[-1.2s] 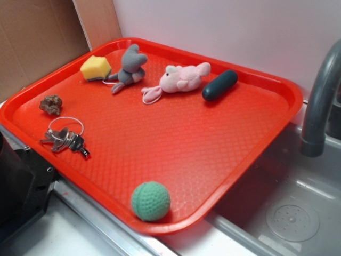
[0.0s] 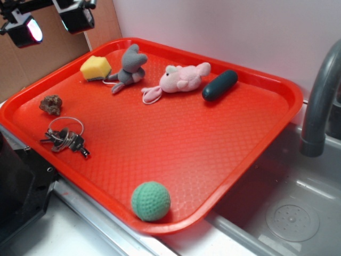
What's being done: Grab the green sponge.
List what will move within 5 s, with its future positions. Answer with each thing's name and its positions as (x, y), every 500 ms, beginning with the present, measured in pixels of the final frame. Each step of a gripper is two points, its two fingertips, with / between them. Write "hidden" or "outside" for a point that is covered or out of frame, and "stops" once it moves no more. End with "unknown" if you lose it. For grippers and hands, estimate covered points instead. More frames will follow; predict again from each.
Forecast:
yellow and green sponge: (96, 69) (96, 69) (96, 69) (96, 69) (96, 69) (96, 69) (99, 68) (95, 53) (83, 31) hidden hidden
gray plush toy: (129, 69) (129, 69) (129, 69) (129, 69) (129, 69) (129, 69) (130, 69) (131, 70) (134, 71) stops
robot's right gripper: (42, 43)/(83, 31) (42, 44)/(83, 31) (60, 58)/(99, 49) (78, 56)/(113, 45) (77, 55)/(110, 40) (78, 66)/(110, 51) (86, 81)/(118, 70) (99, 78)/(119, 73) (93, 68)/(113, 62) (81, 8)/(103, 1) outside

